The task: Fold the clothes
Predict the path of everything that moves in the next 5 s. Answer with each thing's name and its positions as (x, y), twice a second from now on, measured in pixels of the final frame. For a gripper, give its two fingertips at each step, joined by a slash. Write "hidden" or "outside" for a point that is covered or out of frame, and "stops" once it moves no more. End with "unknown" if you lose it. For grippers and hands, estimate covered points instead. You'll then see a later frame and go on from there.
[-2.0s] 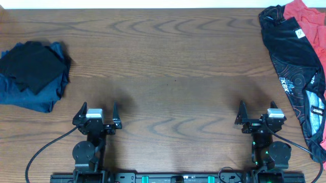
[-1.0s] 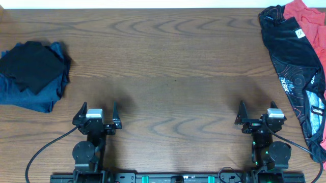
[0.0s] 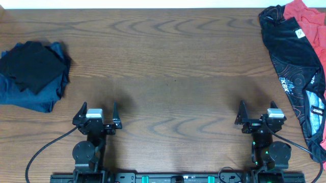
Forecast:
robot's left gripper: (88, 103)/(115, 103) (88, 103)/(115, 103) (88, 103)/(115, 103) (93, 107)/(118, 105) (92, 100)/(118, 96) (94, 99)/(119, 94) stops
robot's right gripper: (243, 102)/(271, 102) (243, 101)/(271, 102) (243, 102)/(270, 102) (239, 105)/(266, 107) (241, 88)/(267, 89) (261, 62)/(286, 67) (285, 61)/(304, 67) (279, 64)/(295, 69) (284, 68)/(284, 68) (280, 52)/(280, 52) (280, 65)/(295, 68)

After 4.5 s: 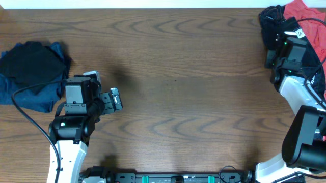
black printed jersey: (297, 74) (297, 74) (297, 74) (274, 73) (260, 73) (260, 73) (260, 73) (258, 73) (238, 82) stops
red shirt: (316, 43) (316, 43) (316, 43) (300, 65) (290, 76) stops
robot's left gripper: (94, 98)/(119, 94) (94, 98)/(119, 94) (94, 98)/(119, 94) (94, 98)/(119, 94) (93, 96)/(119, 91) (93, 96)/(119, 91) (93, 96)/(119, 91) (93, 96)/(119, 91) (93, 96)/(119, 91) (108, 88)/(132, 85) (153, 82)/(173, 85)
robot's right gripper: (280, 52)/(280, 52) (280, 65)/(295, 68) (281, 63)/(292, 65) (272, 62)/(272, 62) (243, 57)/(259, 57) (272, 62)/(288, 66) (270, 61)/(275, 62) (257, 64)/(257, 64) (171, 79)/(185, 70) (241, 76)/(255, 79) (280, 93)/(292, 101)

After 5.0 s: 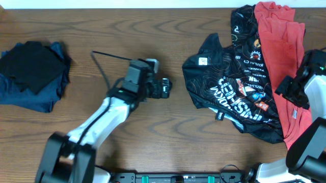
black printed jersey: (238, 82) (238, 82) (239, 82) (239, 82) (240, 82) (231, 77) (217, 69) (205, 63) (201, 63) (197, 63) (192, 62)
red shirt: (290, 76) (290, 76) (290, 76) (290, 76) (290, 76) (284, 77) (273, 77) (264, 78) (258, 79) (252, 81) (240, 82)
robot's left gripper: (153, 82)/(173, 85) (172, 77)/(190, 82) (177, 76)/(194, 79) (188, 79)/(202, 83) (196, 80)/(196, 81) (182, 77)/(183, 77) (126, 50)/(137, 47) (168, 96)/(184, 90) (182, 99)/(199, 99) (179, 104)/(180, 104) (144, 89)/(144, 88)
robot's right gripper: (280, 93)/(292, 101) (278, 94)/(291, 102) (278, 94)/(290, 102) (278, 94)/(290, 103) (278, 95)/(290, 103) (278, 95)/(290, 103) (278, 95)/(290, 103) (263, 89)/(277, 95) (263, 89)/(276, 95) (264, 89)/(277, 94) (251, 87)/(263, 91)

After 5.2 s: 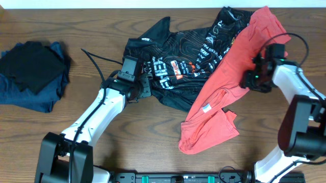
black printed jersey: (190, 61) (189, 61) (188, 63) (187, 66) (186, 65) (186, 65) (185, 66) (184, 67) (184, 67) (183, 68) (180, 71)
red shirt: (234, 83) (236, 83) (258, 89) (286, 100) (293, 105) stops
robot's left gripper: (145, 89)/(145, 89) (144, 90)/(145, 90) (128, 92)/(128, 92) (113, 83)/(114, 83) (114, 95)/(135, 88) (149, 102)/(170, 99) (158, 112)/(159, 111) (138, 121)/(140, 120) (136, 106)/(153, 99) (145, 101)/(146, 100) (128, 122)/(128, 121)
robot's right gripper: (240, 84)/(252, 87) (240, 85)/(240, 85) (288, 93)/(288, 93) outside (313, 90)/(318, 96) (269, 88)/(276, 92) (266, 88)/(274, 92) (266, 89)/(274, 92) (266, 90)/(274, 94) (266, 90)/(274, 94) (264, 93)/(272, 97)

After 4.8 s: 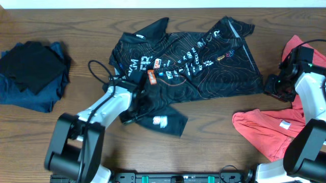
black printed jersey: (182, 70) (178, 72) (178, 73) (178, 73) (184, 72) (194, 71) (201, 71) (204, 72) (204, 72) (204, 72) (204, 66)
robot's left gripper: (138, 119)/(138, 118) (121, 118)/(122, 118) (121, 118)/(122, 118) (121, 118)/(122, 118) (121, 118)/(122, 118) (111, 90)/(111, 90) (84, 79)/(85, 79) (146, 86)/(158, 85) (174, 99)/(185, 99) (179, 102)/(185, 102) (166, 90)/(166, 89)
robot's right gripper: (265, 91)/(274, 95) (258, 94)/(267, 98) (245, 98)/(253, 101) (249, 94)/(249, 94) (273, 84)/(273, 84) (294, 84)/(294, 84) (319, 67)/(319, 67) (306, 71)/(306, 71) stops

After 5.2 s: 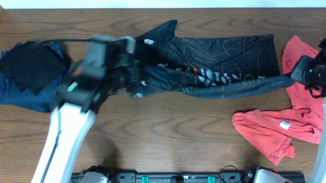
black printed jersey: (204, 64) (179, 84) (185, 84) (196, 28) (194, 15) (193, 62) (193, 78) (193, 75) (193, 71) stops
robot's left gripper: (142, 69)/(142, 69) (82, 77)/(82, 77) (114, 31)/(115, 31) outside (119, 24)/(119, 24) (135, 111)/(135, 111) (135, 124)/(135, 124) (133, 99)/(133, 99) (133, 89)/(133, 88) (134, 85)/(134, 85) (128, 81)/(140, 79)
robot's right gripper: (303, 71)/(303, 71) outside (307, 27)/(307, 27) outside (317, 17)/(317, 17) (285, 94)/(285, 94) (291, 107)/(291, 107) (286, 90)/(286, 90) (287, 85)/(287, 85) (280, 83)/(280, 83) (274, 80)/(280, 84)

